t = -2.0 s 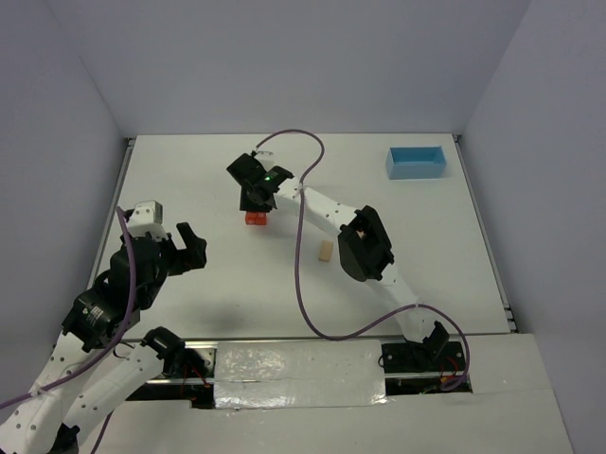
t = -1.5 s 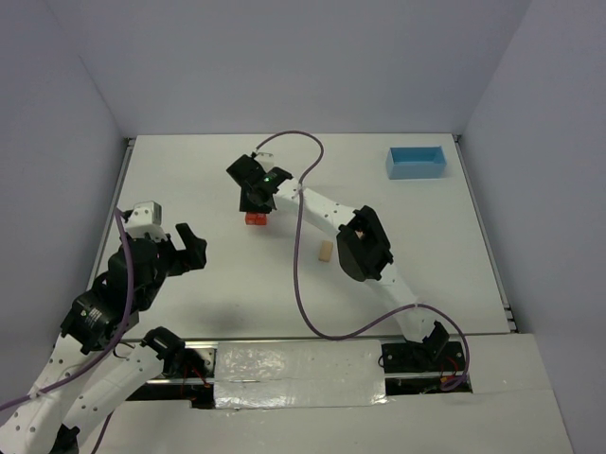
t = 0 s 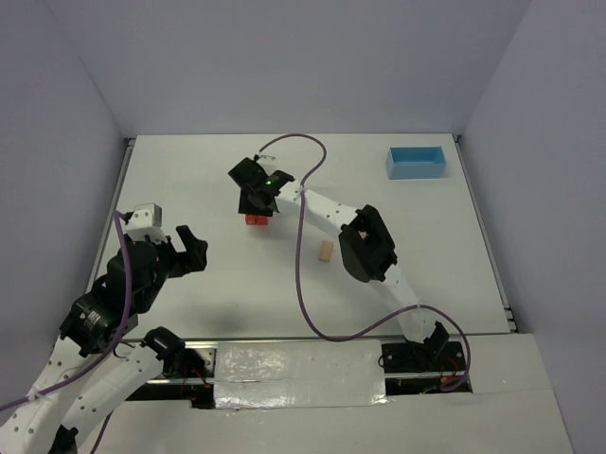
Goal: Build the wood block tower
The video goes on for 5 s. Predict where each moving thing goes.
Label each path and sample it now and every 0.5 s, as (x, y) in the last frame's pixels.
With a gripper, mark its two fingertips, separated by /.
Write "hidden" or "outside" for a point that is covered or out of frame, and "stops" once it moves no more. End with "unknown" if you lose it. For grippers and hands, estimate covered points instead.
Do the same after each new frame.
robot's right gripper: (246, 210)/(261, 211) (275, 173)/(298, 179) (268, 209)/(269, 209) (262, 209)/(263, 209) (260, 213)/(260, 213) (259, 212)/(260, 213) (258, 212)/(259, 212) (259, 212)/(260, 212) (279, 207)/(280, 207) (281, 216)/(283, 216) (276, 189)/(277, 189)

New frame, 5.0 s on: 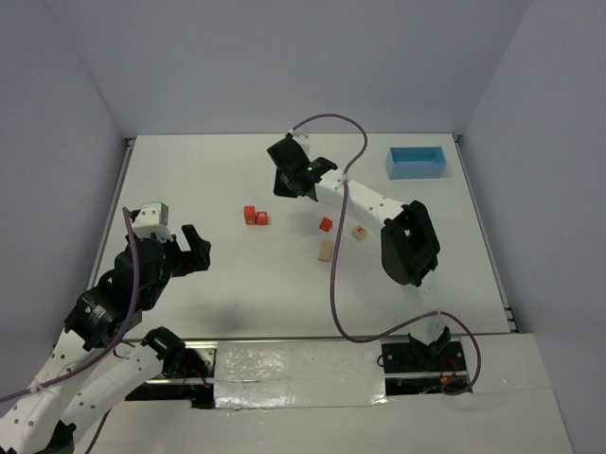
robot's right gripper: (280, 192)/(283, 192) (277, 215)/(277, 215) (270, 216)/(270, 216) (268, 216)/(268, 216) (281, 214)/(300, 217) (342, 209)/(362, 222) (351, 220)/(368, 231) (354, 221)/(367, 230) (355, 222)/(366, 230) (356, 221)/(368, 229) (358, 226)/(370, 235)

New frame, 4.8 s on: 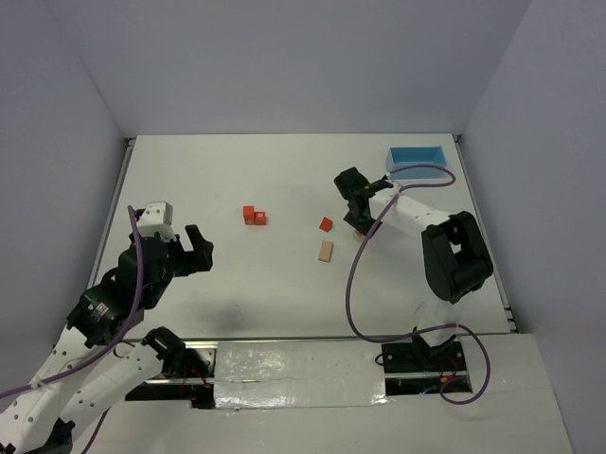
wooden letter cube: (359, 233) hidden (349, 229) (281, 189) (273, 207) (261, 198) (260, 207) (260, 207) (259, 209) stops
red triangular block: (326, 224) (326, 224) (326, 224) (312, 217) stops
robot's right gripper: (358, 224)/(370, 233) (357, 228)/(368, 236) (348, 223)/(357, 229) (279, 188)/(289, 188) (270, 210)/(277, 203) (260, 202)/(262, 191) (268, 213)/(266, 203) (264, 210)/(263, 200) (263, 213)/(263, 203) stops

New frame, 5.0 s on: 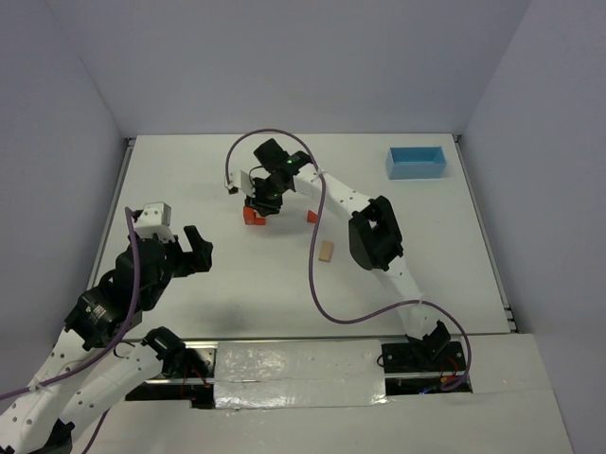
robot's right gripper: (262, 216)/(261, 206) (261, 217)/(260, 207) (261, 218)/(261, 206) (260, 217)/(260, 205) (259, 215)/(259, 205) (259, 215)/(258, 205) (258, 216)/(258, 205) (258, 216)/(258, 205) (260, 222)/(260, 205) (274, 212)/(282, 183) (319, 226)/(350, 233)

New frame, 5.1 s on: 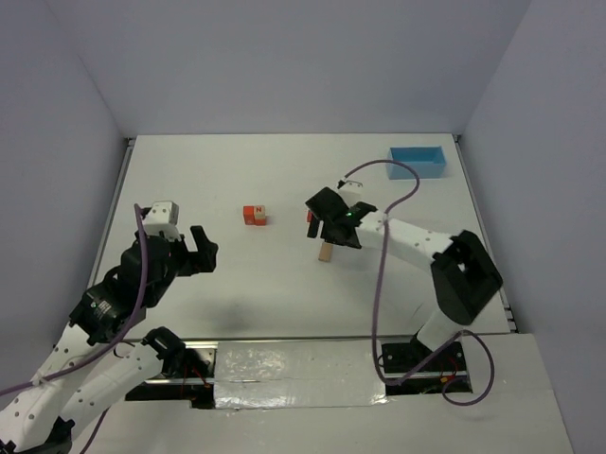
flat wooden plank: (326, 251) (326, 251) (326, 251) (319, 248) (290, 237) (280, 264) (277, 265) (260, 252) (251, 247) (250, 248) hidden
robot's left gripper: (181, 245)/(217, 244) (189, 247)/(224, 247) (191, 247)/(226, 247) (192, 247)/(227, 248) (226, 251)/(254, 247) (264, 263)/(278, 257) (271, 259)/(275, 257) (248, 248)/(251, 246) (239, 241)/(242, 239) stops
robot's right gripper: (320, 231)/(350, 239) (316, 244)/(340, 251) (319, 247)/(334, 251) (315, 246)/(326, 247) (287, 244)/(294, 232) (280, 270)/(281, 256) (276, 271)/(277, 255) (281, 255)/(308, 242) (241, 252)/(275, 242) (241, 254)/(270, 242) (240, 250)/(266, 239)

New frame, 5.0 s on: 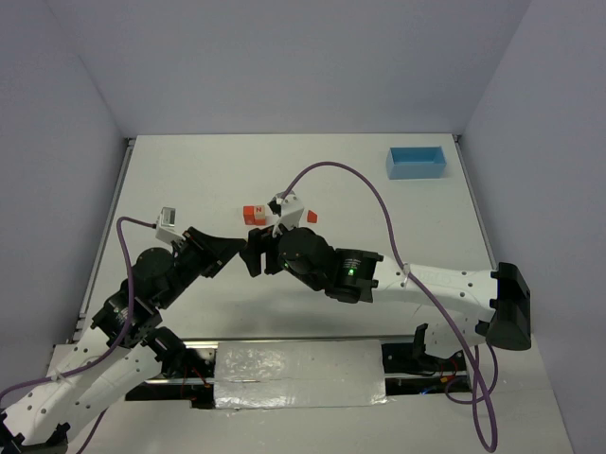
robot's left gripper: (242, 242)/(245, 239) (242, 242)/(245, 239) (234, 250)/(249, 234) (153, 247)/(178, 221) (137, 256)/(172, 239) (143, 252)/(180, 238) stops
robot's right gripper: (240, 250)/(266, 239) (241, 249)/(264, 240) (236, 253)/(258, 242) (236, 230)/(259, 224) (242, 200)/(264, 199) (242, 203)/(264, 201) (242, 205)/(263, 203) stops

